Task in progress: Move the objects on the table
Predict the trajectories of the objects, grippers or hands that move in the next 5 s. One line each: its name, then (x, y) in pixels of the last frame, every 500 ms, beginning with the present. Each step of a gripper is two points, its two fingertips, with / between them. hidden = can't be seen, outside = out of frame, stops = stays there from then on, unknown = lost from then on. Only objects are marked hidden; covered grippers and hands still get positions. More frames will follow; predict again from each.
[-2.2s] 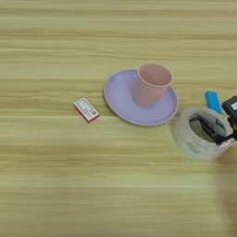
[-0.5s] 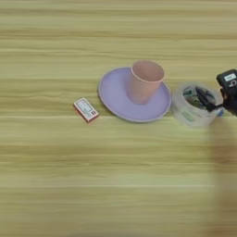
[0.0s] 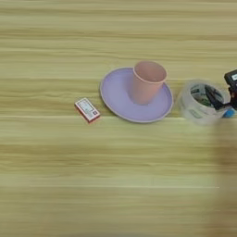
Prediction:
clear tape roll: (204, 102) (199, 100) (194, 98) (196, 99) (196, 99) (196, 99) (195, 99) (194, 99) stops
purple plate: (137, 95) (135, 94) (134, 94) (134, 94) (134, 94) (134, 94) (133, 94) (132, 94) stops
pink cup: (147, 83) (146, 82) (144, 81) (144, 81) (144, 81) (144, 81) (144, 81) stops
black robot gripper: (205, 85)/(230, 79) (197, 83)/(222, 76) (186, 80)/(210, 74) (201, 76)/(228, 73) (227, 77)/(235, 76) (228, 90)/(235, 87) (228, 100)/(235, 96) (217, 105)/(235, 99) (209, 108)/(235, 100) (208, 107)/(235, 98) (211, 107)/(235, 96)

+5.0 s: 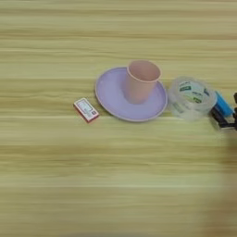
blue rectangular block: (223, 103) (224, 102) (225, 100) (228, 87) (232, 66) (211, 58) (164, 78) (135, 110) (123, 131) (122, 134) (122, 134)
black robot gripper: (211, 107)/(235, 96) (217, 108)/(235, 97) (222, 108)/(235, 100) (226, 97)/(235, 90) (230, 78)/(235, 72) (211, 72)/(223, 66) (168, 93)/(178, 84) (140, 123)/(148, 113) (129, 142)/(136, 133) (126, 147)/(135, 134) (130, 135)/(144, 121)

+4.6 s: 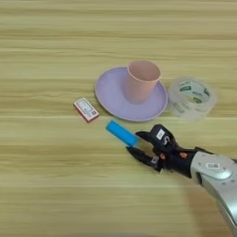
black robot gripper: (126, 147)/(136, 133) (130, 132)/(147, 118) (134, 117)/(158, 103) (138, 103)/(166, 90) (135, 98)/(163, 86) (132, 93)/(160, 81) (129, 90)/(158, 78) (127, 88)/(156, 76) (124, 86)/(154, 74) (126, 85)/(153, 74) (128, 83)/(153, 73)

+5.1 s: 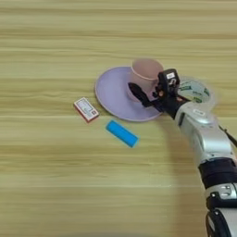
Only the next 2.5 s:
clear tape roll: (193, 98) (193, 98) (193, 98) (196, 98) (201, 97) (203, 97)
pink cup: (145, 80) (168, 68) (200, 65) (232, 72) (235, 74) hidden
black robot gripper: (129, 83)/(153, 73) (149, 70)/(177, 63) (181, 65)/(209, 60) (215, 70)/(235, 66) (224, 71)/(235, 67) outside

